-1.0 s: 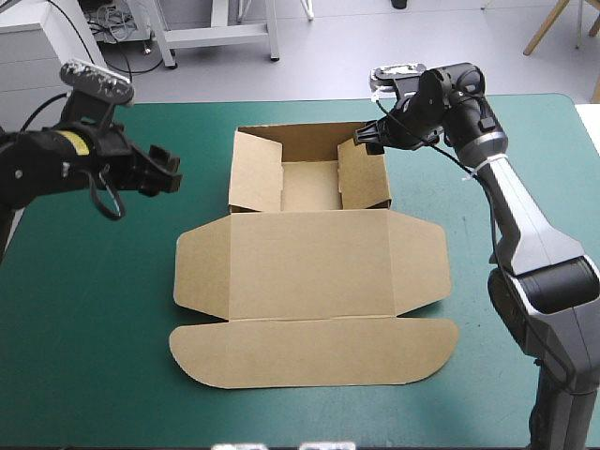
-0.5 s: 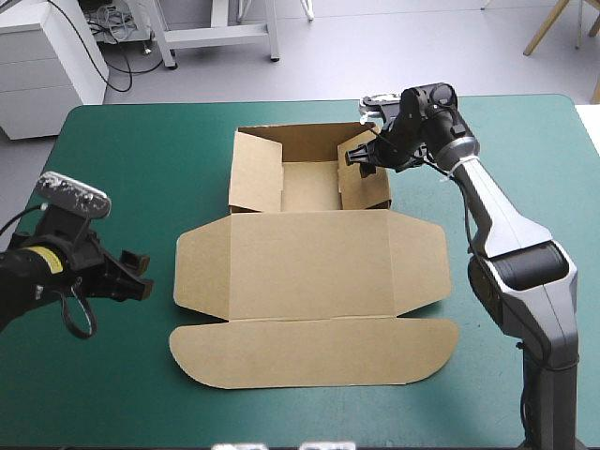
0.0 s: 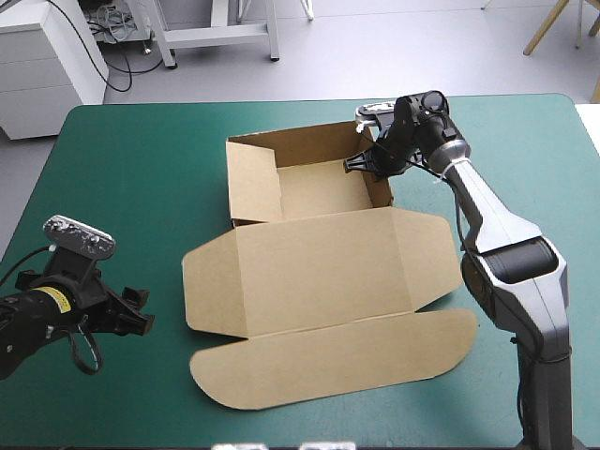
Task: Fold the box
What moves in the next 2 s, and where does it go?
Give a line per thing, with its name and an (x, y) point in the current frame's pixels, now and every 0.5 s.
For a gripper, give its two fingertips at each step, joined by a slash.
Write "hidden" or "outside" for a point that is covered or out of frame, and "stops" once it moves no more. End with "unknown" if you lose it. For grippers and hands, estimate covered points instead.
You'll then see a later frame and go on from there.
brown cardboard box: (325, 273) (405, 243) (483, 242) (499, 244) (500, 246)
left gripper: (146, 294)/(147, 324) (146, 293)/(147, 323) (132, 285)/(139, 318) (130, 277)/(138, 311) (130, 267)/(139, 303)
right gripper: (374, 179)/(382, 177) (457, 155)/(466, 154) (569, 166)/(577, 167) (585, 152)/(598, 155) (578, 131)/(598, 137)

